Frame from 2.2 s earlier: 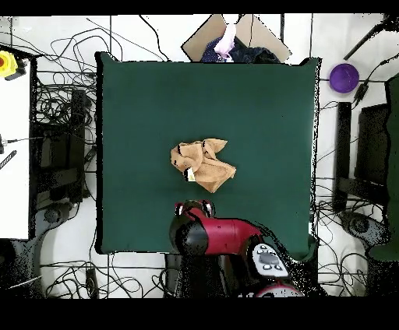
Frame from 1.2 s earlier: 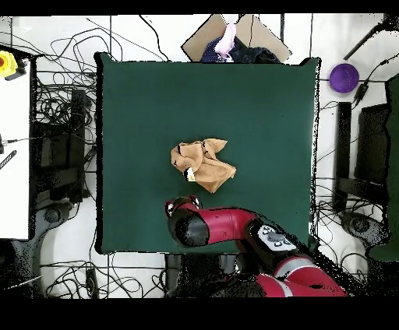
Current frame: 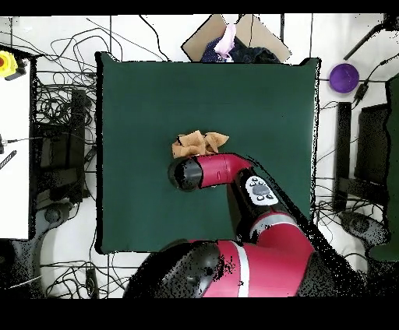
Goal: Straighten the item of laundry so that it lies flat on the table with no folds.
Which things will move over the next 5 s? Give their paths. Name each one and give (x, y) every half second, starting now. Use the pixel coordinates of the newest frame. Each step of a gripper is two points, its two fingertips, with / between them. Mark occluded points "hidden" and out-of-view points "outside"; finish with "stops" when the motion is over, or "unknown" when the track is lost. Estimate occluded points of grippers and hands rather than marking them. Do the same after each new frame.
tan towel: (203, 158) (203, 155) (206, 148) (208, 140) (208, 136) stops
gripper: (180, 168)/(190, 165) (181, 167)/(191, 163) (186, 161)/(196, 158) (189, 151)/(199, 147) (192, 140)/(203, 137) (192, 134)/(198, 133) (191, 132)/(191, 132) (191, 133)/(191, 133) (197, 134)/(197, 134) (210, 144)/(210, 144) (201, 139)/(201, 139)

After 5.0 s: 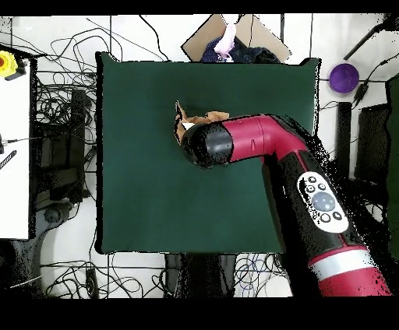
gripper: (201, 139)/(201, 139) (179, 138)/(190, 133) (160, 135)/(168, 126) (146, 123)/(151, 111) (145, 108)/(151, 96) (151, 102)/(157, 89) (162, 115)/(168, 103) (167, 120)/(173, 109) (171, 113)/(177, 102) (175, 109)/(181, 98) (178, 112)/(184, 100)

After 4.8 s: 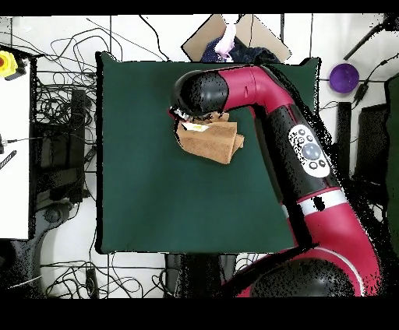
tan towel: (207, 135) (207, 135) (207, 136) (208, 137) (208, 137) (208, 137) (207, 139) (205, 141) (203, 141) (200, 143) (199, 148)
gripper: (177, 111)/(183, 99) (183, 114)/(189, 103) (195, 129)/(201, 118) (200, 136)/(206, 126) (201, 137)/(207, 127) (200, 139)/(206, 129) (199, 145)/(204, 135) (191, 152)/(194, 142) (174, 155)/(175, 148) (170, 151)/(170, 151) (174, 164)/(174, 164)

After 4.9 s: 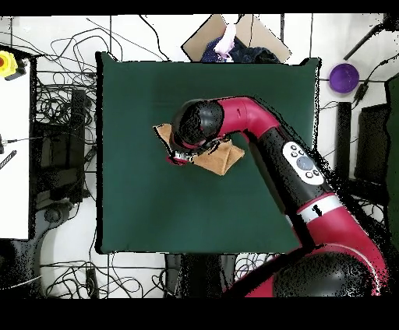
tan towel: (199, 146) (196, 157) (192, 163) (190, 166) (188, 171) (188, 173) (192, 181) (193, 185) stops
gripper: (172, 157)/(172, 157) (174, 180)/(174, 180) (164, 189)/(164, 189) (162, 198)/(162, 198) (170, 213)/(170, 213) (167, 215)/(167, 215) (169, 224)/(169, 224) (172, 231)/(174, 227) (170, 235)/(175, 226) (170, 232)/(176, 222) (161, 223)/(167, 213)

